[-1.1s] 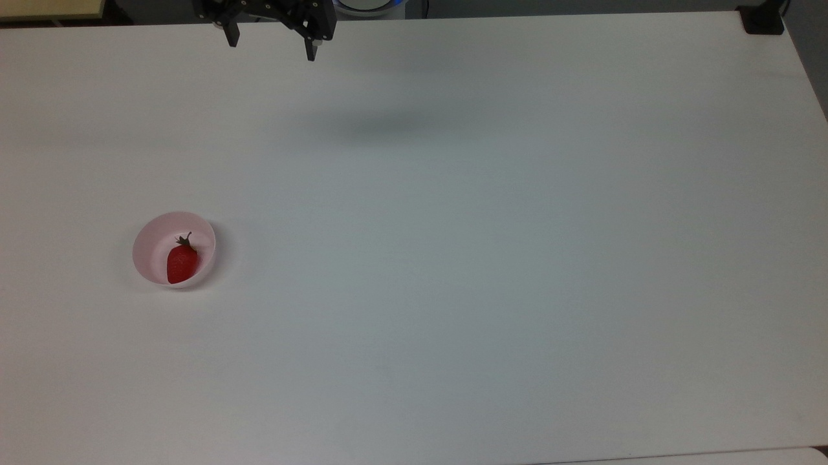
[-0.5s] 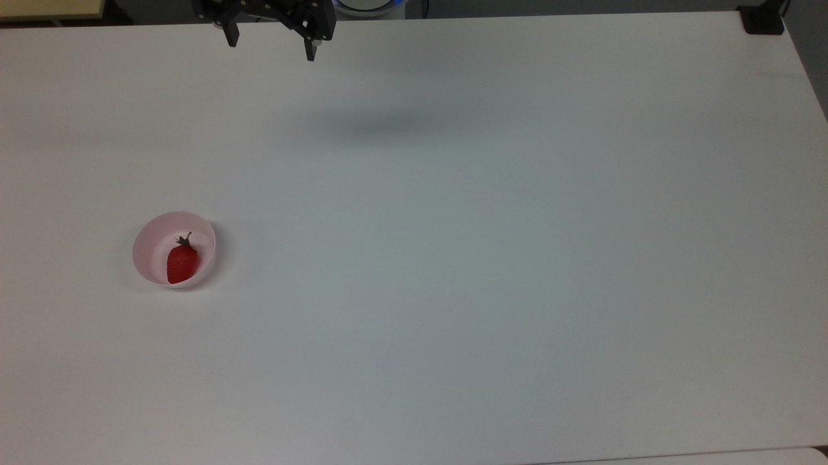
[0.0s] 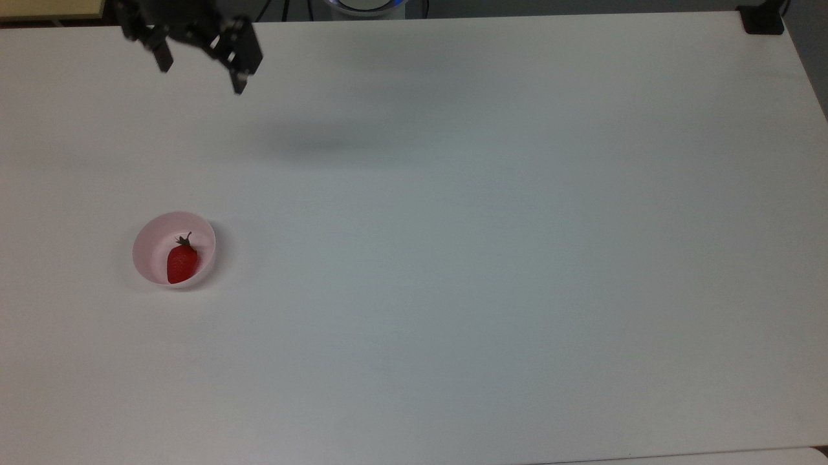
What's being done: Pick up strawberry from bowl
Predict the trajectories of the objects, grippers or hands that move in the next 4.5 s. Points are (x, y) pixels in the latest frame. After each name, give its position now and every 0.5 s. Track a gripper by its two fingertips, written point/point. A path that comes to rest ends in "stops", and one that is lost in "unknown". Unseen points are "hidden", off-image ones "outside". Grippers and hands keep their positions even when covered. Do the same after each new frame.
red strawberry: (182, 261) (182, 261) (182, 261) (182, 261) (172, 261) (149, 239) (112, 215) (92, 215) (96, 219) (98, 220)
gripper: (171, 69)/(237, 89) (124, 169)/(178, 192) (136, 224)/(178, 247) (151, 245)/(185, 267) (164, 255)/(186, 269) (153, 235)/(174, 249) (93, 200)/(119, 208) (81, 212)/(118, 223) (85, 186)/(146, 200) (210, 117)/(278, 128)

